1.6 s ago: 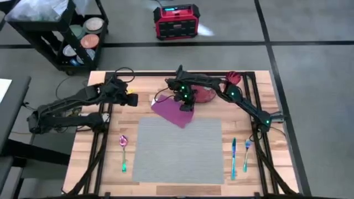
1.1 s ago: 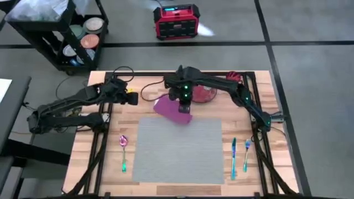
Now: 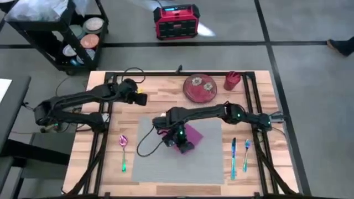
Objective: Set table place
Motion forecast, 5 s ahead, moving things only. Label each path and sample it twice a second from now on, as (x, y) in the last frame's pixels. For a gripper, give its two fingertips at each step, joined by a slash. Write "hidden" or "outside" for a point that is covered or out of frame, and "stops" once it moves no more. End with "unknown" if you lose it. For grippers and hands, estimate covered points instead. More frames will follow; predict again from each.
left gripper: (142, 91)/(139, 95) (145, 110)/(142, 111) (149, 129)/(145, 128) (179, 142)/(175, 139) (183, 150)/(179, 147) (185, 154)/(182, 151) (186, 152)/(182, 149) (187, 152)/(183, 149) (187, 150)/(183, 148) (185, 151)/(182, 149) (183, 148)/(180, 146)
right gripper: (180, 145)/(184, 143) (188, 145)/(193, 141) (196, 144)/(202, 139) (222, 125)/(224, 118) (225, 131)/(226, 125) (227, 136)/(228, 129) stops

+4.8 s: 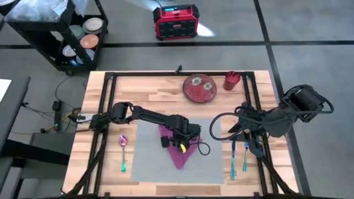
purple cloth napkin: (179, 140) (177, 129) (175, 118) (174, 107) (173, 116) (172, 124) (171, 129) (171, 127) stops
gray placemat: (179, 150) (180, 147) (181, 144) (181, 140) stops
left gripper: (185, 152)/(182, 150) (180, 141)/(177, 139) (175, 130)/(172, 129) (170, 119)/(168, 118) (173, 130)/(170, 129) (175, 141)/(173, 140) (178, 148)/(175, 147) (181, 137)/(177, 136) (175, 126)/(172, 123) (179, 128)/(175, 120) (178, 136)/(175, 124)
right gripper: (229, 139)/(228, 132) (228, 139)/(227, 132) (226, 138)/(226, 132) (225, 138)/(225, 132) (227, 142)/(227, 135) (230, 146)/(229, 139) (232, 150)/(232, 142) (233, 152)/(233, 144) stops

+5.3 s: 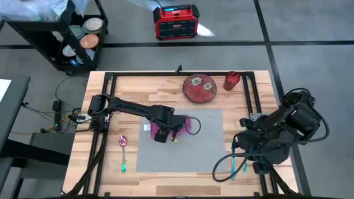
left gripper: (176, 141)/(174, 127) (175, 140)/(172, 117) (174, 141)/(172, 114) (171, 145)/(176, 121) (171, 147)/(175, 122) (171, 148)/(175, 121) (174, 150)/(177, 120) (177, 148)/(180, 117) (181, 136)/(180, 110) (184, 126)/(179, 106) (179, 121)/(174, 108)

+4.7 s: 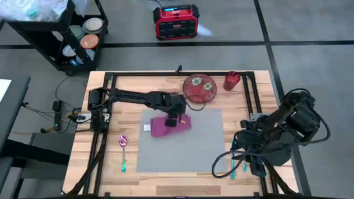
left gripper: (185, 123)/(179, 106) (176, 120)/(170, 109) (167, 118)/(160, 113) (163, 117)/(156, 115) (162, 118)/(156, 116) (161, 118)/(156, 116) (159, 119)/(155, 118) (159, 119)/(155, 118) (159, 118)/(155, 117) (158, 119)/(154, 118) (156, 117)/(151, 117)
right gripper: (231, 158)/(232, 148) (231, 157)/(231, 147) (230, 157)/(231, 147) (230, 156)/(231, 146) (230, 156)/(231, 146) (230, 156)/(231, 146) (228, 155)/(229, 146) (228, 155)/(228, 145) (228, 155)/(228, 145) (227, 152)/(227, 143) (220, 131)/(221, 123)

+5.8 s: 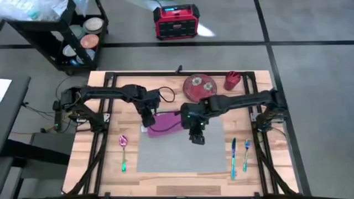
left gripper: (155, 115)/(151, 117) (153, 121)/(149, 122) (150, 126)/(145, 125) (144, 124)/(139, 122) (129, 114)/(125, 115) (124, 108)/(121, 111) (127, 108)/(124, 111) stops
right gripper: (189, 129)/(192, 119) (185, 127)/(188, 117) (182, 126)/(184, 114) (180, 127)/(183, 115) (178, 126)/(182, 115) (179, 126)/(182, 117) (179, 125)/(183, 119) (179, 125)/(183, 121) (179, 125)/(183, 121) (180, 126)/(183, 122) (183, 127)/(186, 124)

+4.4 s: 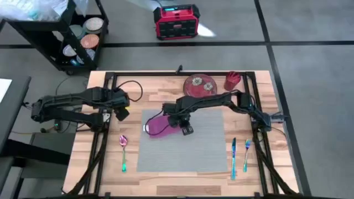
purple cloth napkin: (167, 124) (170, 125) (173, 127) (175, 132) stops
left gripper: (128, 108)/(125, 111) (129, 107)/(126, 111) (130, 107)/(126, 110) (131, 106)/(128, 109) (135, 108)/(132, 112) (134, 116)/(131, 119) (135, 116)/(132, 119) (137, 114)/(134, 118) (138, 113)/(134, 117) stops
right gripper: (179, 125)/(183, 122) (182, 127)/(185, 124) (185, 129)/(188, 126) (187, 133)/(190, 130) (201, 123)/(205, 117) (232, 112)/(235, 106) (252, 133)/(255, 128) (250, 152)/(255, 148) (243, 155)/(250, 154) (241, 156)/(249, 156) (240, 157)/(249, 157)

